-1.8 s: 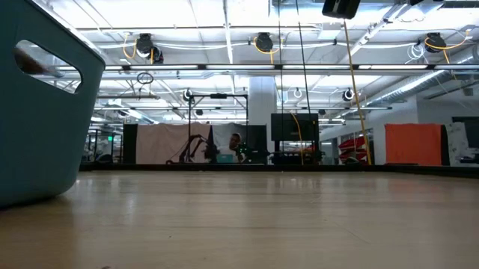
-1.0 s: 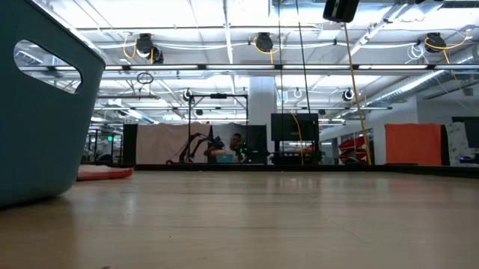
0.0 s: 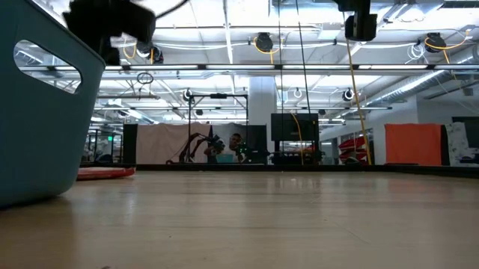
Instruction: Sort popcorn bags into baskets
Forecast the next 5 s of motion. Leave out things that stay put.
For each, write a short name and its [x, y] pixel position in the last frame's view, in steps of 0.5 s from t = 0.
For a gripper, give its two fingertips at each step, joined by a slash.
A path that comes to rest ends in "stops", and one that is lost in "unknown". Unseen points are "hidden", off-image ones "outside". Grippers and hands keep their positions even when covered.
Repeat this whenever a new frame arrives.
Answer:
red popcorn bag: [100, 173] [100, 173] [100, 173] [100, 173] [117, 167] [163, 66] [184, 10] [200, 1] hidden hidden hidden
left gripper: [96, 78]/[81, 66] [92, 113]/[68, 101] [81, 152]/[59, 142] [79, 171]/[65, 166] [103, 168]/[97, 163] [147, 69]/[143, 63] [173, 13]/[171, 9] [189, 2]/[187, 0] outside outside outside
right gripper: outside [290, 16]/[292, 0] [287, 24]/[285, 4] [286, 28]/[282, 8] [287, 30]/[282, 9] [256, 16]/[256, 1] [228, 4]/[229, 0] [223, 5]/[223, 0] outside outside outside

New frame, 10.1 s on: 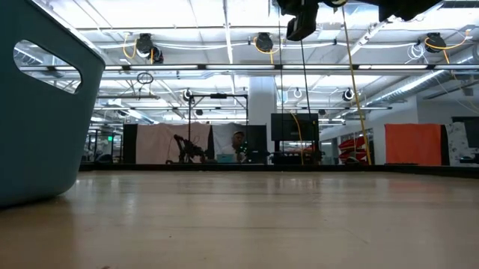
left gripper: outside outside outside outside outside outside [81, 19]/[79, 14] [93, 24]/[91, 18] [105, 35]/[103, 30] [115, 51]/[113, 45] [125, 66]/[123, 61]
right gripper: outside outside outside outside [300, 16]/[300, 12] [314, 30]/[314, 26] [337, 54]/[337, 50] [343, 54]/[344, 50] [345, 51]/[346, 46] [347, 49]/[348, 44] [349, 46]/[350, 41]

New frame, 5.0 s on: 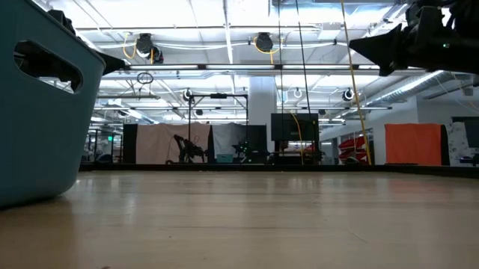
left gripper: [125, 66]/[123, 61] [125, 69]/[124, 64] [126, 72]/[124, 68] [125, 73]/[124, 68] [122, 70]/[121, 66] [117, 64]/[115, 60] [115, 63]/[113, 58] stops
right gripper: [349, 46]/[350, 41] [360, 53]/[361, 48] [371, 59]/[372, 54] [376, 63]/[377, 58] stops

